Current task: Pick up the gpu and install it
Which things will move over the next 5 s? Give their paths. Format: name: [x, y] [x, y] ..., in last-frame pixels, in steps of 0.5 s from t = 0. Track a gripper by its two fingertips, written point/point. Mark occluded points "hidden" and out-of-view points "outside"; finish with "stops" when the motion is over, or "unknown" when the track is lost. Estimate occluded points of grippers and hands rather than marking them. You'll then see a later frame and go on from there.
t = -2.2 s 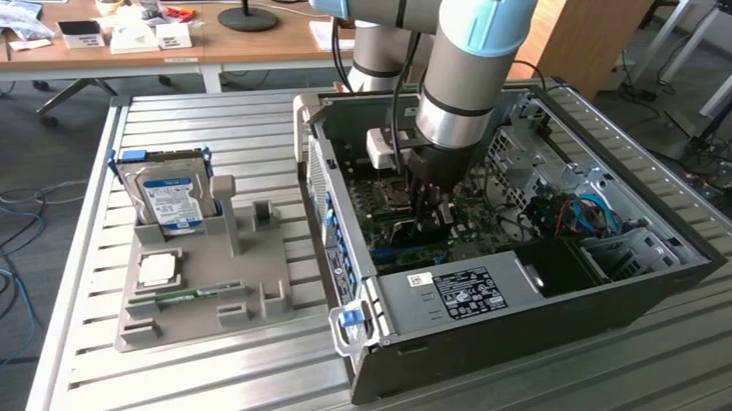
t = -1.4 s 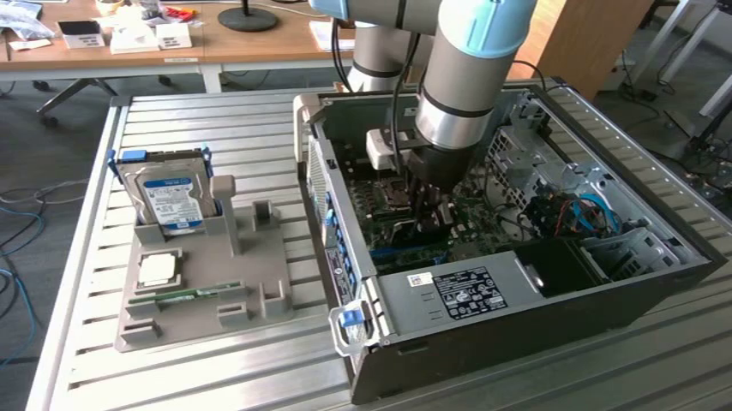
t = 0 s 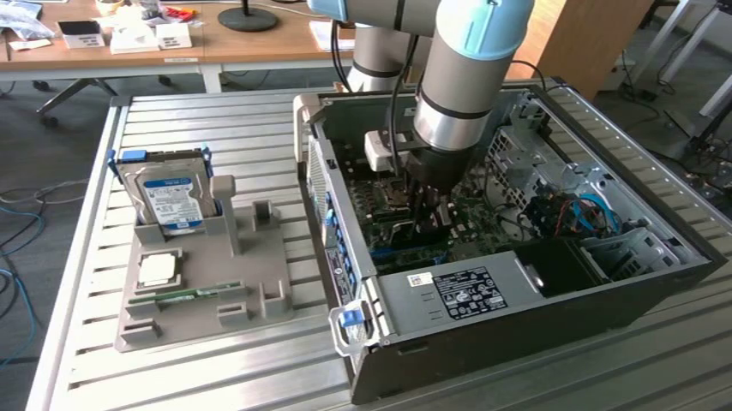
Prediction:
gripper: [413, 229]/[417, 238] [413, 229]/[417, 238] [413, 229]/[417, 238] [412, 228]/[417, 239] [410, 221]/[420, 245] [409, 216]/[422, 248] [409, 215]/[422, 247] [410, 212]/[423, 244] [411, 207]/[424, 239] [413, 202]/[426, 235] [414, 198]/[428, 230]

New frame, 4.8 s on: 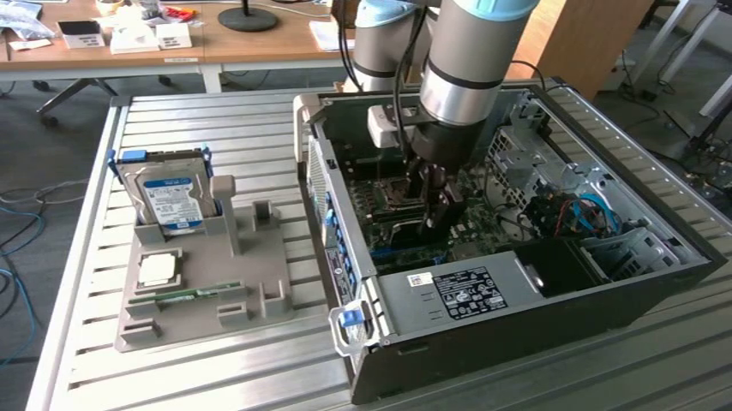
gripper: [413, 200]/[427, 232] [415, 195]/[428, 228] [416, 190]/[430, 223] [417, 184]/[432, 217] [418, 180]/[433, 213] [419, 180]/[433, 212] [419, 180]/[433, 212] [419, 180]/[433, 212] [420, 184]/[431, 210] [422, 191]/[428, 205] [424, 196]/[426, 200]

